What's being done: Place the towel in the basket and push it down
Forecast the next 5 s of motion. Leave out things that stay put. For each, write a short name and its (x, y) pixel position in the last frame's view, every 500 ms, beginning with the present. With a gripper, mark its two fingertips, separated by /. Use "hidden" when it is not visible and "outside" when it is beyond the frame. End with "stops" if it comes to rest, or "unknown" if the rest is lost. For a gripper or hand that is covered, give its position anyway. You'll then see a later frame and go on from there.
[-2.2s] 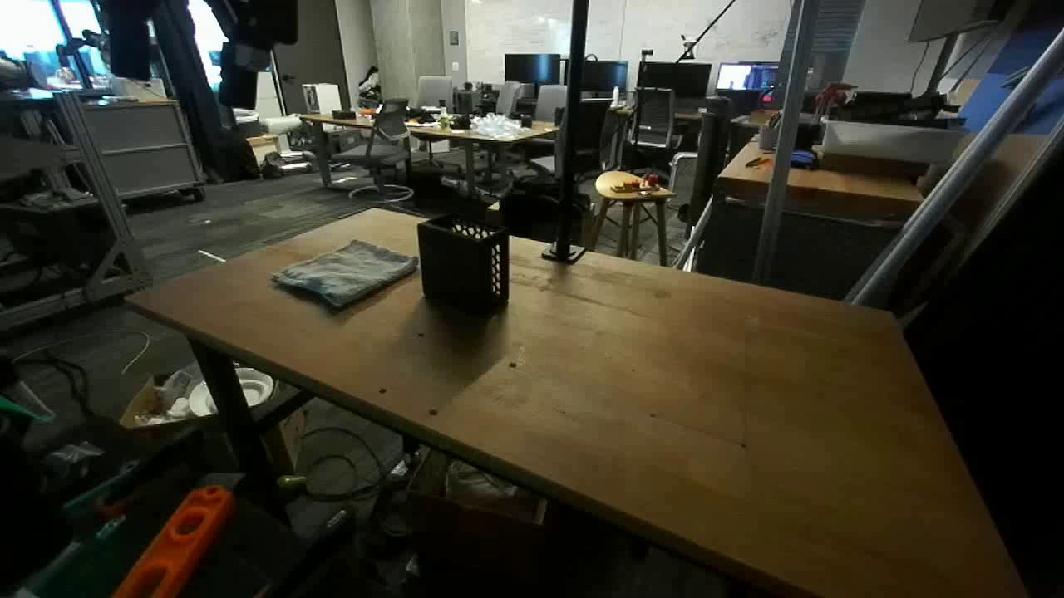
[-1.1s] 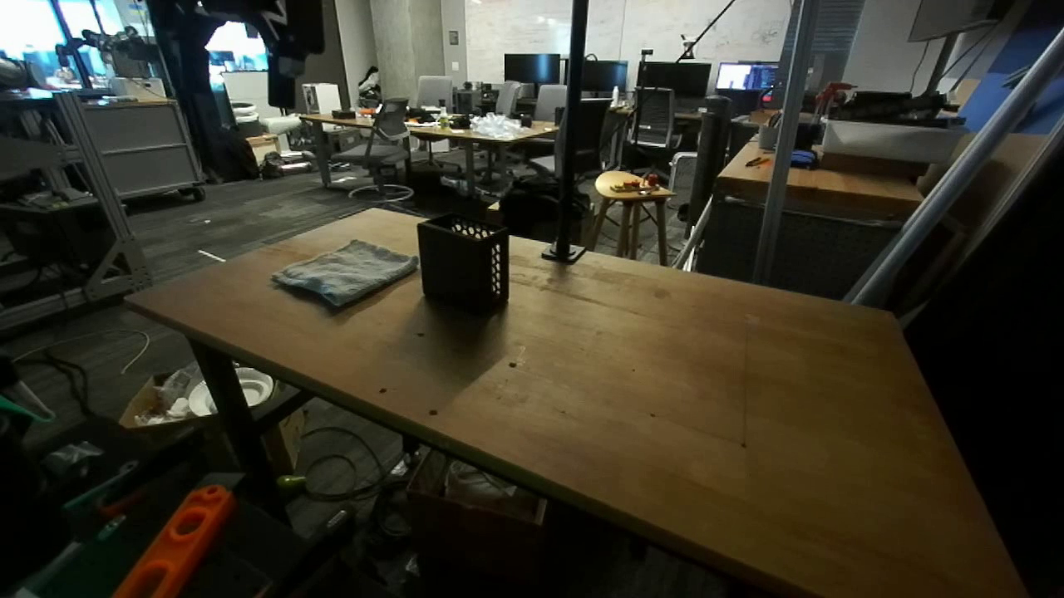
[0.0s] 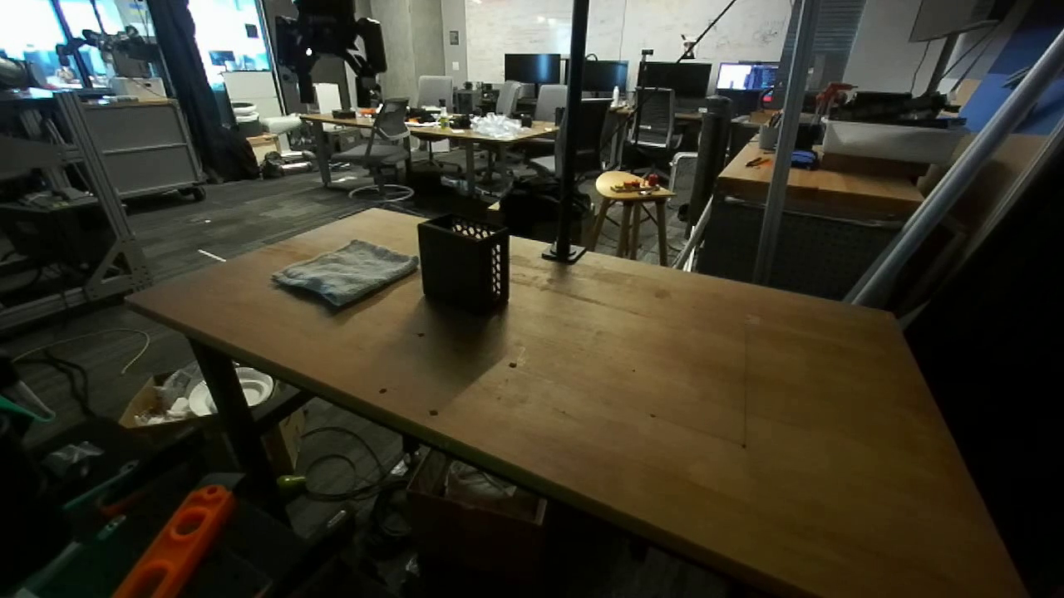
light blue towel: (344, 272) (344, 272) (344, 272) (344, 272) (344, 272) (343, 273) (337, 273) (332, 274) (338, 255) (347, 231) (386, 202)
gripper: (365, 109)/(312, 105) (381, 134)/(330, 133) (375, 167)/(327, 165) (381, 209)/(337, 206) (386, 238)/(344, 235) (388, 265)/(346, 263) (378, 274)/(344, 272) (354, 274)/(344, 273) (344, 260)/(344, 260) (350, 226)/(350, 226) (390, 197)/(390, 197)

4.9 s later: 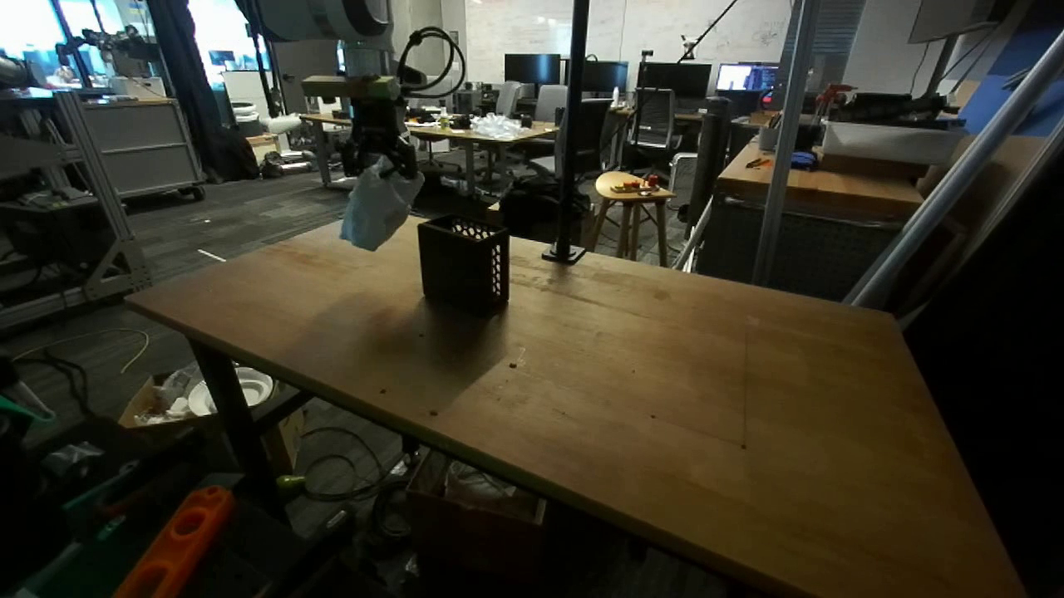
light blue towel: (379, 204) (431, 190) (456, 195) (454, 215) (445, 235) stops
gripper: (383, 200)/(383, 200) (441, 184)/(441, 184) (473, 189)/(473, 189) (465, 213)/(465, 213) (453, 240)/(453, 240) (440, 247)/(440, 247) (431, 248)/(431, 248) (437, 246)/(434, 244) (442, 198)/(410, 188) (430, 178)/(399, 172) (438, 176)/(438, 176)

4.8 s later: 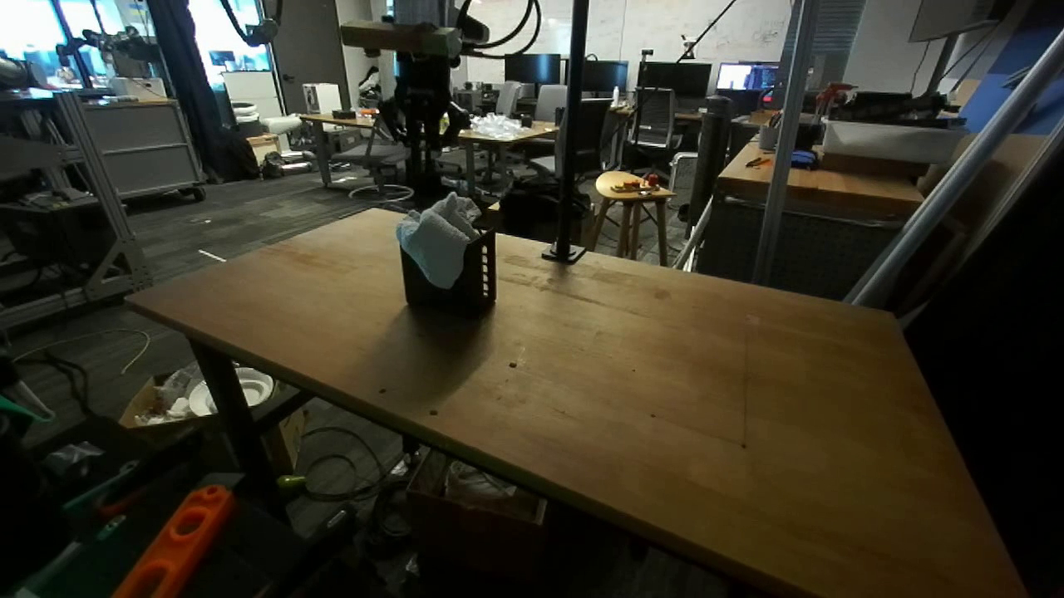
light blue towel: (439, 239) (439, 239) (439, 240) (439, 243) (436, 248) (410, 253) (393, 256) stops
black perforated basket: (449, 267) (449, 267) (449, 267) (449, 267) (445, 266) (416, 271) (395, 275) stops
gripper: (433, 178)/(420, 176) (451, 181)/(450, 181) (455, 206)/(455, 206) (452, 227)/(451, 227) (442, 246)/(442, 246) (409, 273)/(409, 273) (383, 286)/(383, 286) (397, 248)/(396, 248) (400, 194)/(400, 193) (393, 212)/(392, 212) (396, 224)/(396, 224)

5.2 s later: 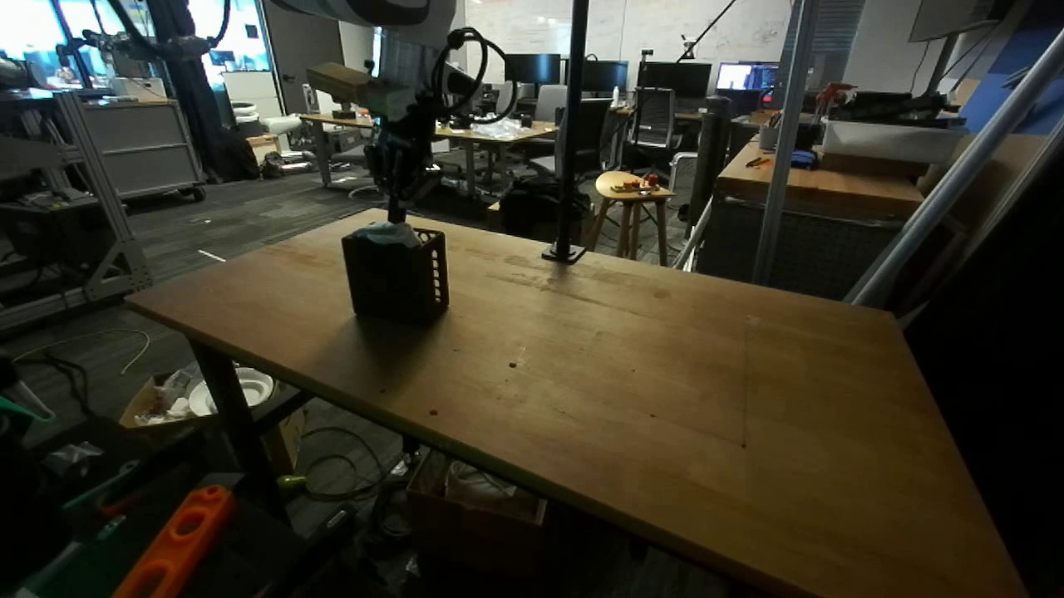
gripper: (398, 226)/(397, 226) (412, 230)/(390, 218) (418, 230)/(391, 218) (413, 243)/(387, 232) (405, 245)/(389, 239) (397, 242)/(393, 241) (394, 215)/(391, 214) (393, 217)/(389, 216) (394, 232)/(390, 231) (388, 260)/(385, 259) (362, 274)/(358, 273)

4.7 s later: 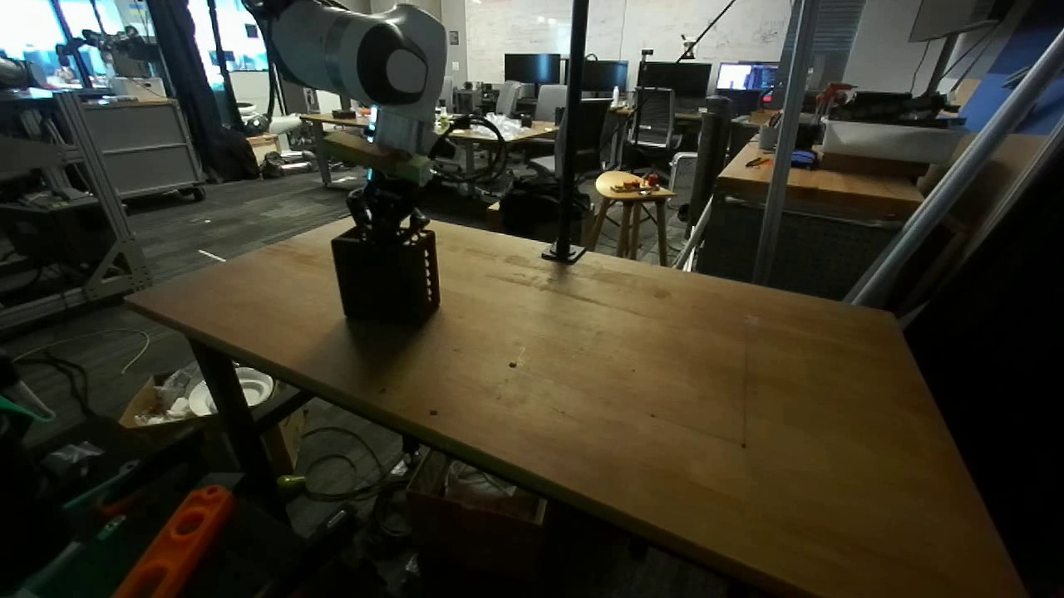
black perforated basket: (386, 274) (369, 272) stops
gripper: (382, 268)/(378, 267) (352, 274)/(349, 273) (346, 273)/(342, 272) (374, 252)/(353, 245) (396, 213)/(353, 202) (377, 201)/(368, 199) (373, 199)/(372, 199) (373, 201)/(372, 201) (376, 213)/(376, 213) (372, 217)/(372, 217) (373, 225)/(373, 225)

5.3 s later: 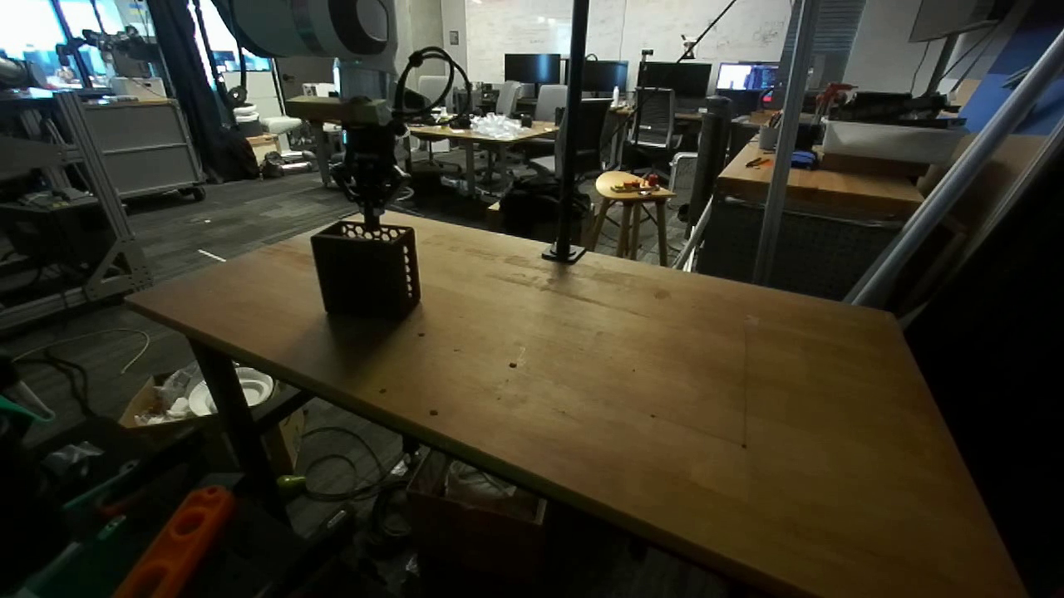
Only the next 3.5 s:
black perforated basket: (366, 269) (360, 271) (350, 273) (345, 276) stops
gripper: (374, 233)/(374, 233) (360, 270)/(360, 270) (340, 281)/(340, 281) (332, 283)/(332, 282) (333, 246)/(333, 246) (328, 177)/(327, 177) (322, 165)/(310, 162) (323, 168)/(310, 165)

